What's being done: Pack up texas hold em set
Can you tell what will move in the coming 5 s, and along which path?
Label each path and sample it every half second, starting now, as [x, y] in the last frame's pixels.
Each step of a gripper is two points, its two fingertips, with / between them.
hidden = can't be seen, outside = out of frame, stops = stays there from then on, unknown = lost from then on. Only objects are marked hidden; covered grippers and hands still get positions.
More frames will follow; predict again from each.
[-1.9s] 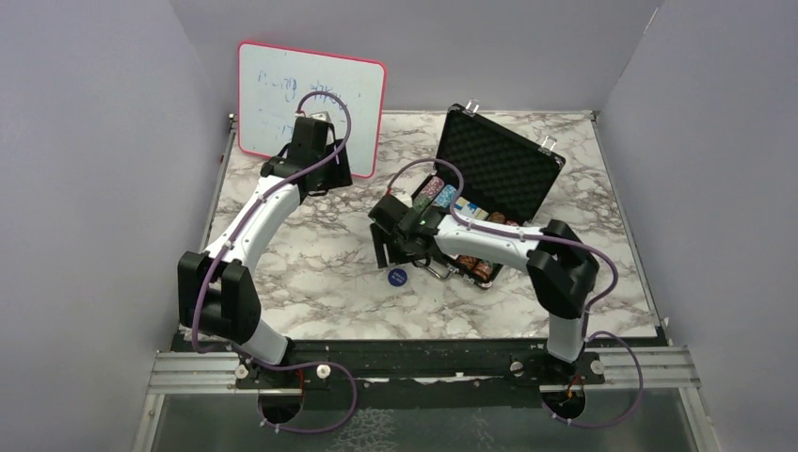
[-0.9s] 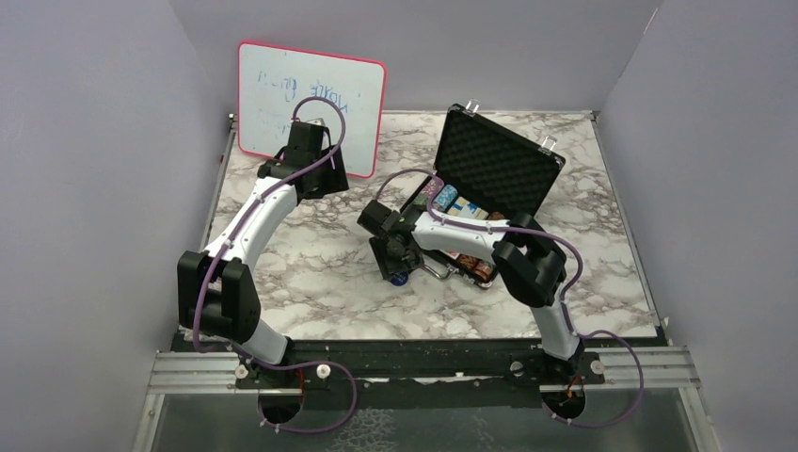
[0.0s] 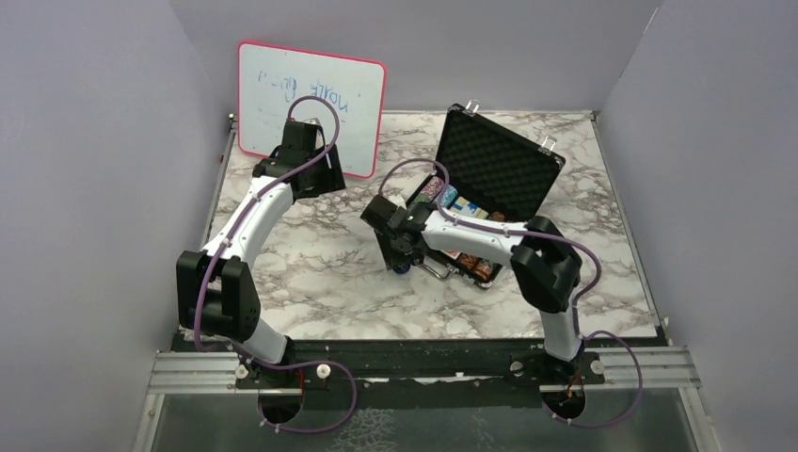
blue round poker button: [401, 266] hidden [463, 215] [464, 214] [464, 214] [464, 214] [464, 214] [464, 214] [464, 214] [464, 214] hidden
black hinged poker case: [478, 196] [478, 196] [478, 196] [478, 196] [478, 196] [478, 196] [478, 196] [477, 196] [475, 198] [465, 214] [458, 227]
robot's left gripper: [318, 190]/[342, 184] [321, 194]/[345, 188] [323, 195]/[347, 190] [324, 196]/[348, 191] [317, 195]/[347, 189] [290, 197]/[326, 190] [303, 175]/[336, 165] [321, 172]/[351, 167] [330, 175]/[359, 172] [334, 181]/[363, 178] [343, 195]/[369, 190]
robot's right gripper: [394, 264]/[409, 259] [442, 209]/[458, 211] [458, 211]/[473, 214] [456, 210]/[474, 212] [453, 191]/[480, 192] [458, 176]/[485, 172] [475, 145]/[514, 139] [493, 132]/[529, 126] [486, 147]/[516, 140] [458, 204]/[479, 196] [453, 260]/[472, 253]

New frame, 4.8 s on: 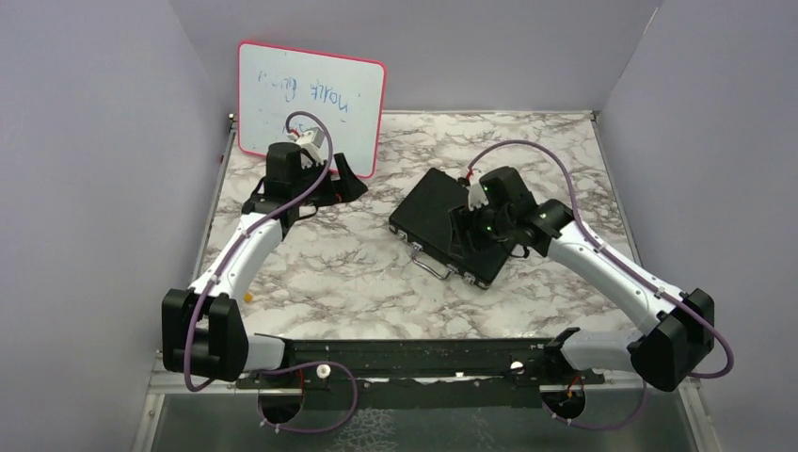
robot's left gripper: [338, 190]/[365, 187] [387, 201]/[408, 201] [427, 227]/[435, 228] [428, 228]/[433, 230] [425, 228]/[431, 230] [403, 204]/[413, 206] [385, 223]/[395, 223] [389, 231]/[397, 231] [388, 255]/[389, 254] [387, 228]/[388, 228] [390, 226]/[393, 226]
robot's right gripper: [451, 249]/[470, 240] [461, 260]/[471, 259] [462, 276]/[467, 276] [459, 282]/[460, 282] [454, 276]/[462, 275] [454, 263]/[461, 263] [453, 265]/[466, 265] [453, 249]/[467, 249] [456, 250]/[469, 250] [452, 246]/[465, 245] [448, 246]/[461, 245]

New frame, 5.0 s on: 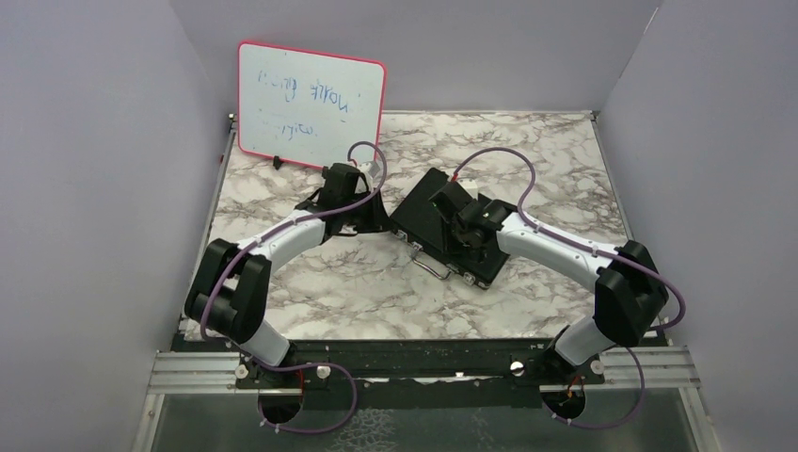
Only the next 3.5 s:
robot's left gripper: [390, 227]/[394, 227] [395, 234]/[395, 234] [396, 238]/[396, 238] [401, 242]/[401, 242] [400, 240]/[400, 240] [396, 234]/[396, 234] [353, 204]/[377, 206] [246, 186]/[290, 180]
robot's right gripper: [448, 246]/[461, 245] [448, 246]/[461, 245] [449, 247]/[461, 246] [449, 245]/[461, 244] [449, 243]/[461, 243] [455, 240]/[468, 239] [488, 231]/[504, 232] [549, 208]/[578, 212]

